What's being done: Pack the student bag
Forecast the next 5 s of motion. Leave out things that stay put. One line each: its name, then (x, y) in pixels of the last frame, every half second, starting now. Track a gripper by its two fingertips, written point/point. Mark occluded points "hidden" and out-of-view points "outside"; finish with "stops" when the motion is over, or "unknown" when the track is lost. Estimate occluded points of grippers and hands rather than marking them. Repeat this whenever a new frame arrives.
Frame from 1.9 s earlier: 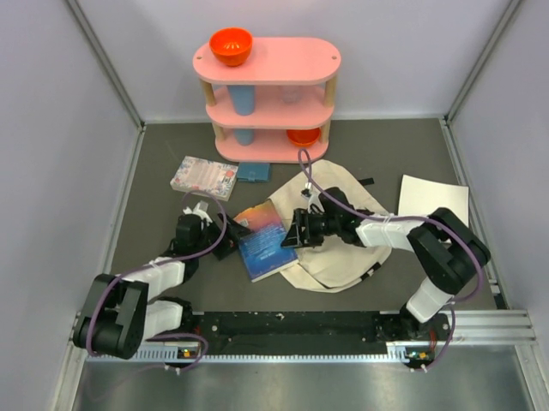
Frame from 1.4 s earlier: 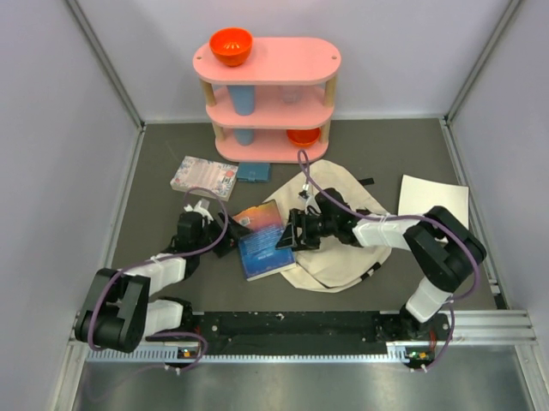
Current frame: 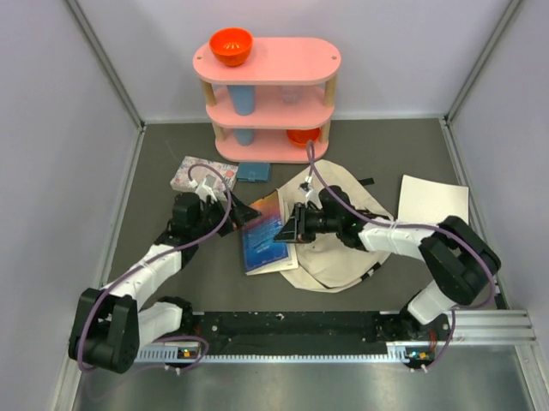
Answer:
blue and orange book: (268, 232) (273, 219) (277, 213) (280, 215) (283, 226) (272, 231) (267, 206) (262, 181) (266, 173) (263, 176) (256, 175)
robot's left gripper: (246, 222)/(261, 213) (246, 208)/(259, 200) (250, 205)/(261, 199) (265, 205)/(270, 199) (271, 213)/(276, 207) (261, 215)/(265, 214) (246, 188)/(250, 186) (243, 170)/(247, 168) (248, 162)/(251, 160) (246, 169)/(248, 167) (237, 171)/(240, 168)
robot's right gripper: (274, 239)/(276, 239) (280, 220)/(283, 220) (287, 219)/(289, 219) (292, 229)/(294, 229) (294, 243)/(297, 244) (296, 232)/(311, 236) (298, 223)/(312, 227) (290, 217)/(295, 226) (277, 205)/(280, 218) (274, 200)/(277, 211) (278, 199)/(279, 202)

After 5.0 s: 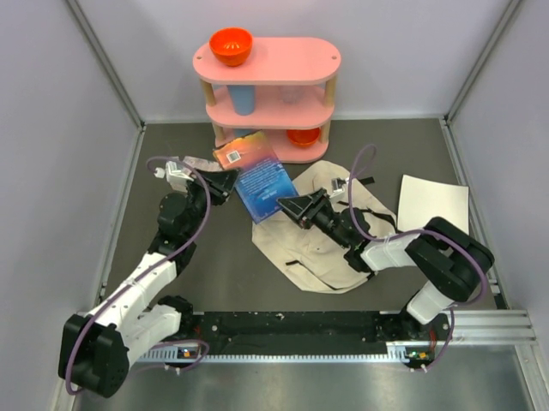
blue and orange book: (256, 176) (256, 175) (258, 178) (260, 181) (258, 177) (255, 170) (257, 174) (259, 176) (261, 177) (276, 180) (337, 190)
robot's left gripper: (238, 171)/(240, 169) (237, 175)/(245, 168) (250, 182)/(259, 178) (254, 179)/(257, 178) (251, 173)/(253, 171) (250, 167)/(251, 164) (251, 172)/(252, 169) (253, 174)/(254, 171) (254, 175)/(255, 172) (255, 184)/(260, 174) (244, 186)/(264, 183)
robot's right gripper: (277, 200)/(279, 204) (281, 197)/(282, 198) (286, 201)/(287, 202) (288, 207)/(289, 207) (291, 205)/(295, 208) (280, 198)/(284, 206) (275, 188)/(278, 195) (275, 187)/(275, 191) (275, 187)/(275, 192) (279, 192)/(279, 194) (343, 194)/(347, 195)

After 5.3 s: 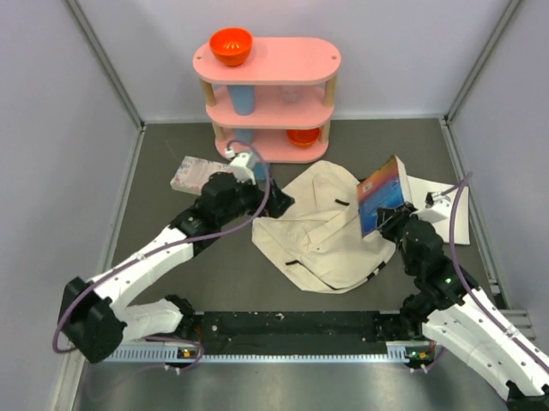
blue and orange book: (383, 197) (419, 192) (430, 196) (434, 201) (432, 202) (431, 203) (428, 205) (414, 210) (396, 222) (374, 238) (347, 239)
cream backpack: (326, 230) (326, 230) (326, 230) (326, 230) (326, 230) (322, 228) (310, 223) stops
robot's left gripper: (269, 195)/(293, 199) (320, 205)/(345, 220) (353, 235)/(372, 257) (348, 249)/(367, 271) (352, 250)/(371, 272) (360, 247)/(379, 266) (350, 249)/(354, 252) (326, 233)/(326, 233) (314, 201)/(314, 201) (320, 190)/(320, 190) (325, 190)/(325, 190)
robot's right gripper: (381, 208)/(387, 210) (416, 206)/(423, 209) (423, 211)/(431, 214) (428, 213)/(435, 216) (424, 214)/(431, 217) (425, 214)/(432, 217) (426, 214)/(432, 217) (410, 220)/(417, 223) (396, 230)/(401, 233) (379, 248)/(383, 250) (353, 249)/(356, 252)

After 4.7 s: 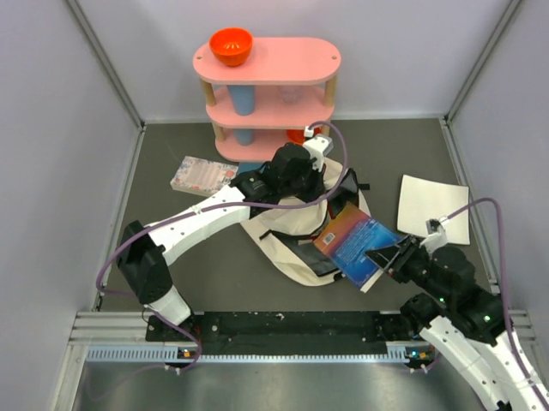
blue and orange book: (359, 247) (336, 231) (328, 225) (317, 212) hidden hidden hidden hidden hidden hidden hidden
robot's left gripper: (324, 190)/(324, 190) (325, 189)/(325, 189) (327, 190)/(327, 190) (329, 192)/(329, 192) (329, 189)/(329, 189) (323, 190)/(323, 190) (320, 191)/(320, 191) (316, 194)/(316, 194) (275, 183)/(301, 191) (194, 165)/(223, 158) (171, 171)/(197, 162)
robot's right gripper: (366, 251)/(369, 254) (344, 235)/(346, 239) (337, 232)/(339, 236) (322, 214)/(324, 218) (298, 206)/(301, 210) (299, 210)/(313, 224) (317, 226)/(323, 230) (306, 226)/(315, 230) (359, 218)/(372, 224) (304, 198)/(324, 201) (243, 188)/(263, 192)

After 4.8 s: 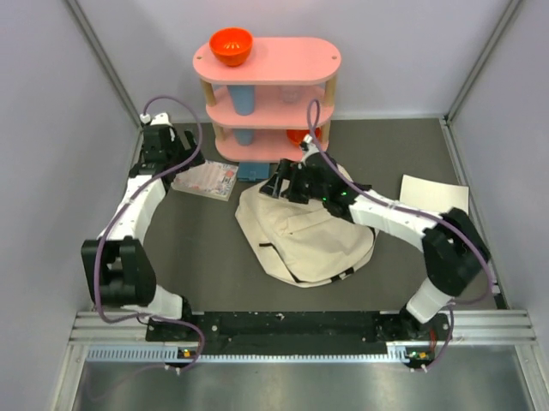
pink floral book: (204, 178) (204, 178) (204, 178) (205, 189) (202, 201) (203, 203) (204, 203) (204, 203) (202, 206) (196, 214) (193, 220)
robot's left gripper: (174, 165)/(200, 156) (160, 173)/(185, 164) (169, 177)/(189, 167) (176, 189)/(185, 183) (166, 210)/(182, 197) (161, 209)/(180, 192) (192, 239)/(205, 221) (196, 239)/(208, 221) (198, 239)/(209, 220) (195, 242)/(206, 222) (178, 237)/(193, 217)
robot's right gripper: (261, 191)/(280, 195) (220, 180)/(240, 185) (215, 180)/(233, 186) (222, 191)/(228, 192) (207, 233)/(216, 232) (217, 203)/(233, 200) (211, 193)/(229, 186) (206, 187)/(226, 176) (209, 187)/(228, 182) (213, 204)/(224, 199) (211, 230)/(222, 224)

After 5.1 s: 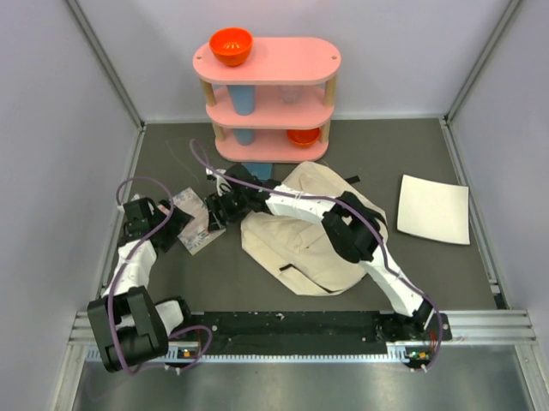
pink floral book: (192, 221) (193, 220) (196, 218) (194, 217) (194, 218) (198, 197) (232, 184) (259, 208) (265, 217) stops
robot's left gripper: (177, 238)/(192, 218) (179, 240)/(194, 221) (185, 234)/(193, 223) (189, 221)/(196, 210) (194, 218)/(194, 218) (192, 191)/(192, 191) (223, 193)/(223, 193) (256, 220)/(256, 220) (252, 228)/(257, 225) stops
robot's right gripper: (210, 230)/(221, 223) (207, 207)/(220, 203) (207, 222)/(219, 219) (207, 222)/(218, 220) (207, 224)/(219, 222) (218, 203)/(232, 200) (258, 210)/(273, 208) (275, 224)/(289, 225) (274, 232)/(289, 238) (269, 229)/(280, 237) (269, 231)/(279, 235)

